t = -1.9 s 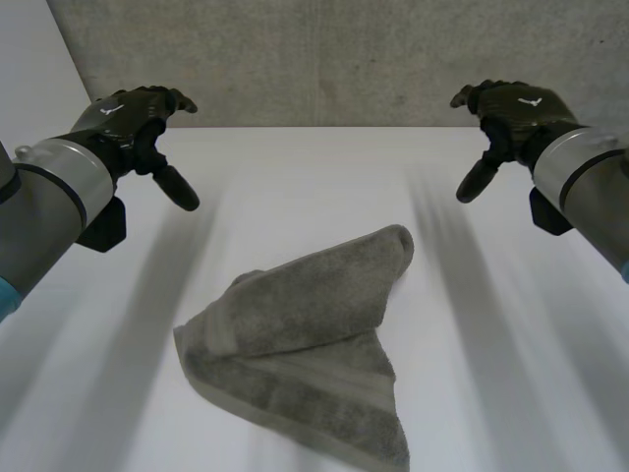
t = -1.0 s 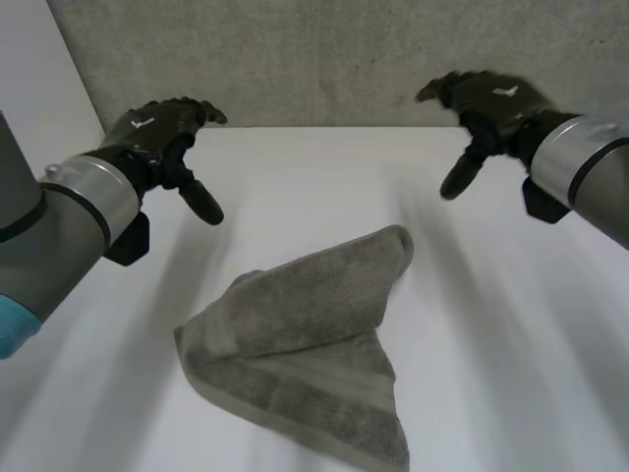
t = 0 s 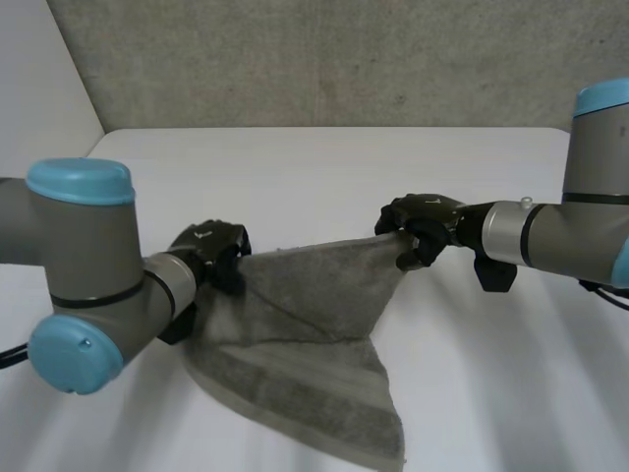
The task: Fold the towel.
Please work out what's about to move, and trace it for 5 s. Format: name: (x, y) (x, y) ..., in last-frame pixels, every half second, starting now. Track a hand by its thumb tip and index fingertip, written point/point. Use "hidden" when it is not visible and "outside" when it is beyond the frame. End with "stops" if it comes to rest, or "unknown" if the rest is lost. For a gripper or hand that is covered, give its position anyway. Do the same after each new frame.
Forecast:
gray towel: (304, 343) (296, 312) (289, 280) (285, 262) (285, 262) (285, 262) (285, 262) (285, 260) (334, 250) (354, 247) (354, 247)
left hand: (239, 290)/(247, 256) (232, 295)/(248, 252) (224, 299)/(249, 249) (219, 302)/(247, 243) (207, 333)/(223, 267) (156, 302)/(160, 244) (152, 300)/(159, 240) (153, 297)/(159, 237) (181, 305)/(193, 242) (252, 319)/(278, 250) (300, 325)/(328, 264)
right hand: (400, 265)/(378, 234) (406, 280)/(377, 237) (411, 296)/(375, 241) (414, 299)/(371, 235) (390, 275)/(344, 212) (309, 284)/(273, 223) (272, 306)/(250, 260) (272, 274)/(257, 250) (420, 236)/(414, 204) (469, 256)/(447, 186) (454, 299)/(429, 252)

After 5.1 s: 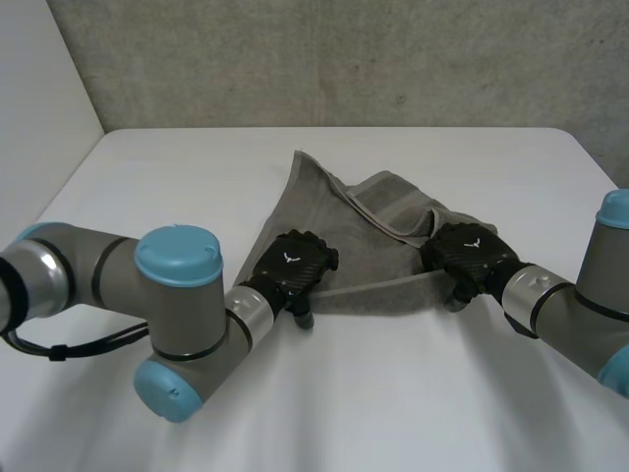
gray towel: (354, 247) (354, 249) (330, 156) (307, 64) (320, 213) (307, 231) (287, 233) (285, 238) (301, 197) (317, 157) (324, 143)
left hand: (307, 325)/(334, 267) (306, 319)/(323, 285) (253, 175)/(265, 151) (200, 31)/(207, 18) (219, 247)/(233, 218) (179, 260)/(191, 231) (139, 246)/(147, 221) (140, 254)/(150, 226) (144, 189)/(155, 160) (148, 124)/(159, 93) (151, 110)/(165, 85)
right hand: (451, 307)/(428, 268) (456, 309)/(425, 277) (444, 169)/(422, 145) (432, 29)/(420, 12) (415, 274)/(385, 231) (427, 286)/(397, 234) (416, 267)/(390, 222) (401, 237)/(376, 199) (452, 157)/(433, 125) (503, 76)/(489, 51) outside

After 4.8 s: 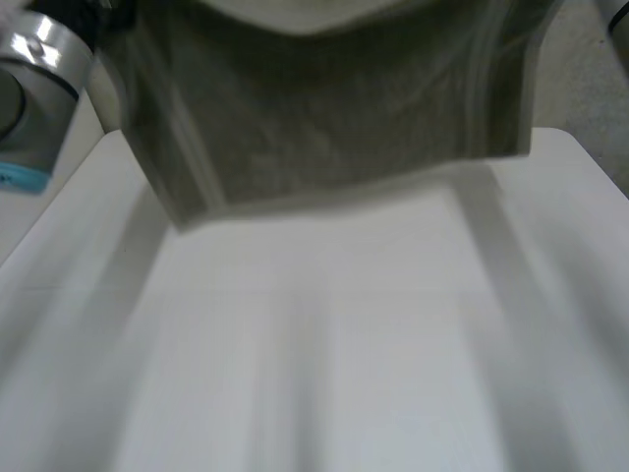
gray towel: (317, 101) (334, 206) (343, 249) (332, 246) (337, 263) (347, 261) (349, 259) (349, 259) (349, 259) (346, 259) (350, 263)
left hand: (124, 28)/(135, 5) (193, 234)/(209, 206) (177, 264)/(197, 231) (134, 235)/(152, 202) (168, 242)/(184, 215) (195, 235)/(208, 209) (202, 239)/(229, 174) (199, 248)/(228, 164) (185, 292)/(205, 214) (162, 302)/(179, 231) (174, 302)/(195, 222)
right hand: outside (509, 221)/(487, 199) (540, 234)/(520, 213) (576, 216)/(556, 196) (521, 234)/(494, 207) (490, 233)/(467, 204) (486, 238)/(458, 178) (506, 255)/(469, 177) (513, 301)/(486, 253) (535, 296)/(512, 262) (547, 296)/(522, 265)

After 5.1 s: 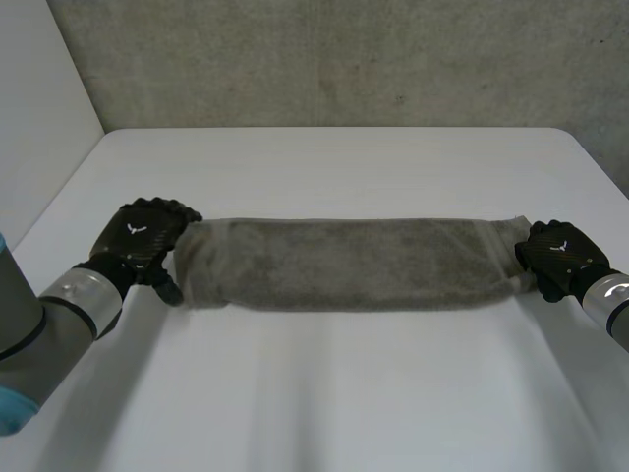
gray towel: (352, 264) (354, 264) (356, 264) (360, 259) (379, 264) (399, 269) (373, 273) (358, 274) (358, 274) (353, 272) (327, 277)
left hand: (179, 302)/(200, 219) (185, 308)/(200, 276) (187, 305)/(199, 276) (178, 298)/(191, 269) (172, 296)/(186, 252) (165, 293)/(181, 235) (190, 279)/(205, 215) (261, 277)/(277, 214) (292, 315)/(307, 255) (276, 352)/(294, 287) (248, 290)/(259, 225)
right hand: (548, 297)/(523, 266) (547, 300)/(522, 269) (549, 299)/(524, 268) (562, 289)/(538, 258) (562, 238)/(538, 207) (562, 187)/(538, 156) (384, 223)/(358, 189) (398, 289)/(364, 232) (468, 315)/(439, 265) (450, 269)/(420, 224) (371, 284)/(325, 213)

